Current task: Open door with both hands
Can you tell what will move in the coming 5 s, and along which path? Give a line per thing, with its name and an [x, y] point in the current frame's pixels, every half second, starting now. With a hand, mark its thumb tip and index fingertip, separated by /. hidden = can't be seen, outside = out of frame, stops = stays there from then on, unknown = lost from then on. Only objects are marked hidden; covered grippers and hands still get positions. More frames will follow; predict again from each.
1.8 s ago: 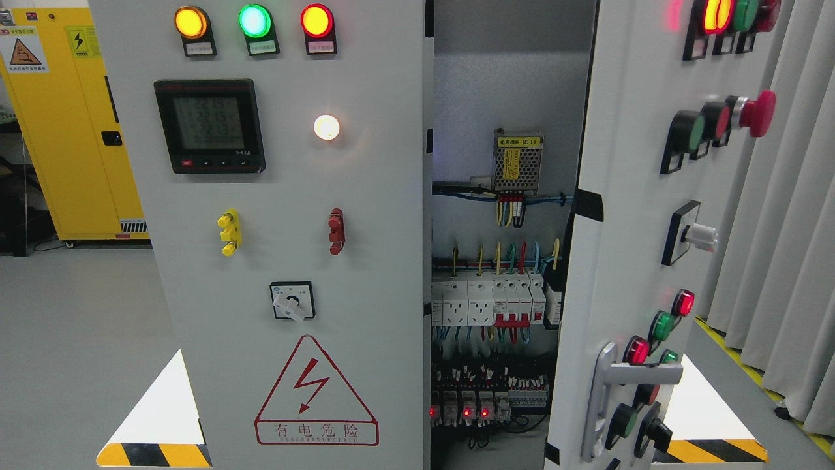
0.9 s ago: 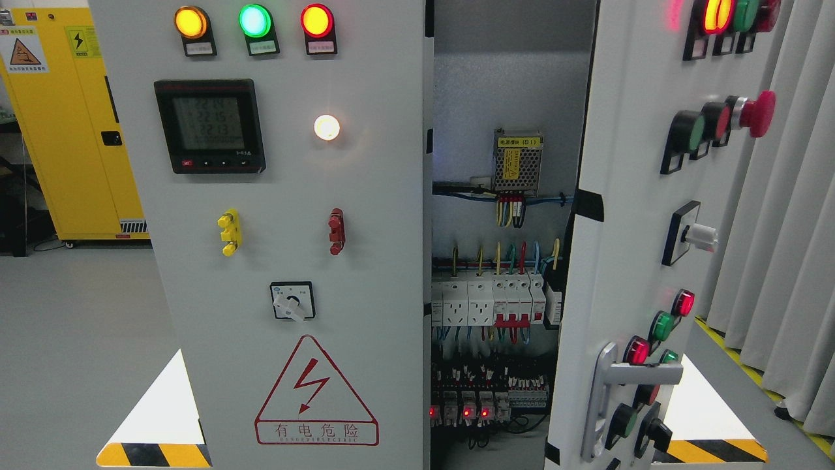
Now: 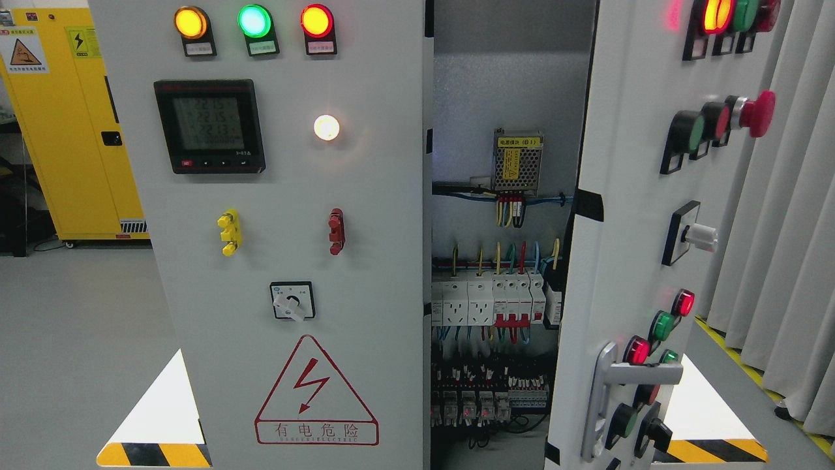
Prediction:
grey cabinet door with buttons and handle: [652, 225] [652, 225] [652, 225] [652, 225] [652, 225] [652, 225] [652, 225] [665, 226] [697, 230] [730, 233] [749, 238]
left robot hand: outside outside outside [311, 469]/[384, 456] [358, 387]/[434, 365] [403, 312]/[482, 287] [449, 260]/[530, 240] [510, 236]/[592, 223] [580, 236]/[661, 226] [651, 236]/[730, 229] [713, 244]/[775, 235]

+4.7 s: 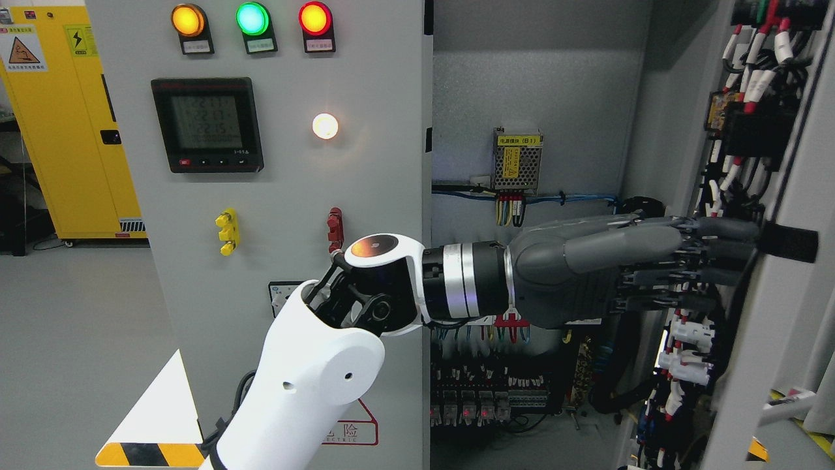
grey cabinet door with buttons and handle: [744, 235] [753, 241] [763, 246] [772, 251] stops
left robot hand: [681, 236]/[759, 230] [736, 250]/[786, 239] [791, 263]/[813, 247] [834, 289]/[834, 267] [806, 275]/[822, 257] [776, 260]/[808, 246] [645, 361]/[684, 345] [515, 469]/[558, 449] outside outside outside

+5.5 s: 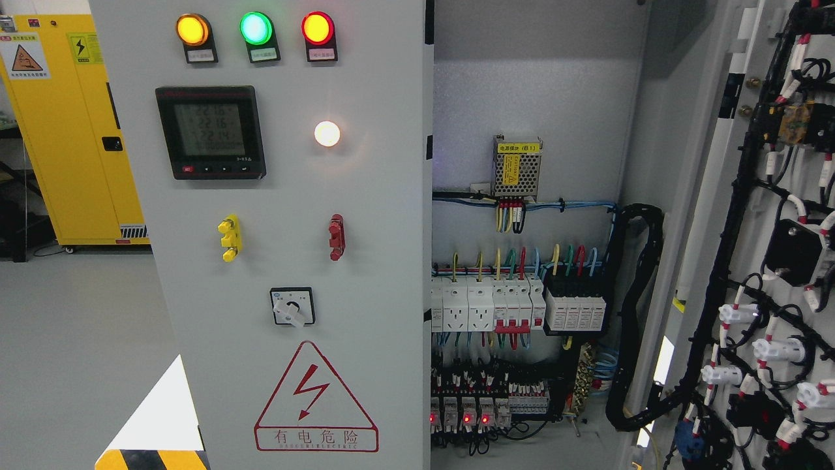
right robot hand: outside outside outside outside [475, 454]/[497, 366] [462, 413]/[483, 329] [455, 355]/[480, 289] [455, 323]/[480, 269] [444, 306]/[467, 257] [442, 288]/[463, 243] [435, 286]/[450, 241]

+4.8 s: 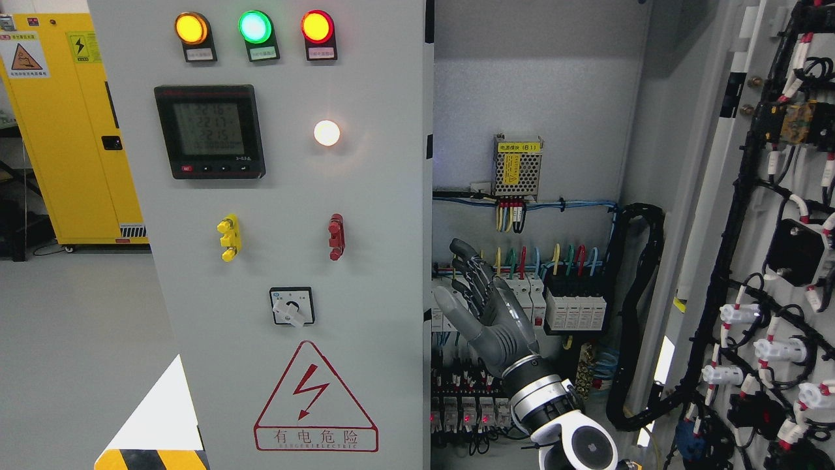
right robot hand: [436, 287]/[453, 242] [434, 285]/[445, 240] [439, 277]/[437, 234] [444, 270]/[429, 228] [449, 270]/[421, 228] [447, 270]/[415, 230] [449, 268]/[413, 231] [450, 267]/[411, 233] stops

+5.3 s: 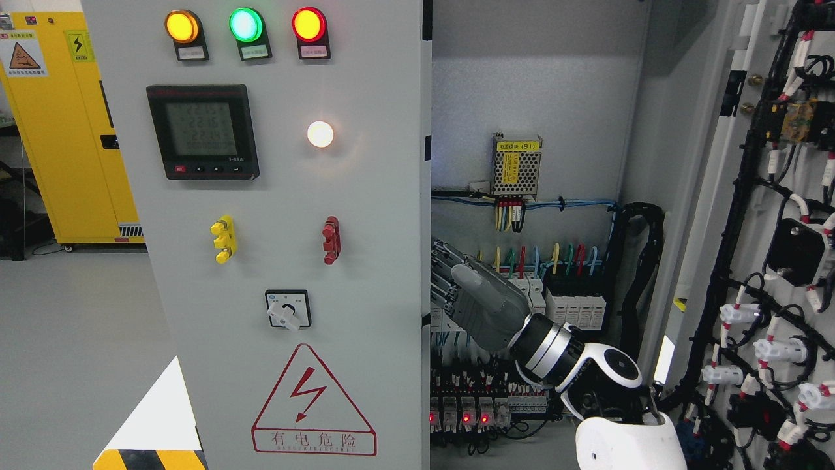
grey cabinet door with meter and warning sign: [278, 228] [214, 233] [121, 243] [79, 248] stops
right robot hand: [453, 268]/[408, 235] [447, 282]/[394, 243] [434, 314]/[376, 272] [393, 366]/[336, 321] [340, 419]/[286, 372] [274, 452]/[216, 422] [232, 469]/[170, 456] outside outside outside outside

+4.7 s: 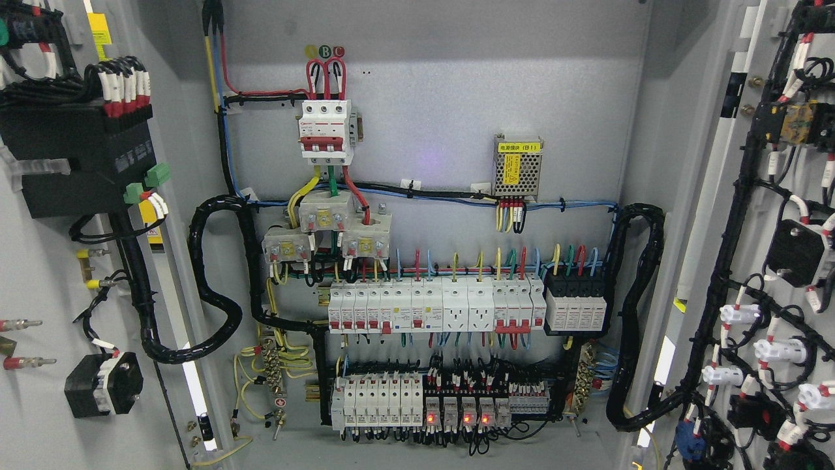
right robot hand: outside outside outside outside outside [556, 456]/[561, 437] [579, 447]/[585, 430] [622, 443]/[630, 426] [661, 444]/[671, 426] [697, 442]/[709, 426] outside

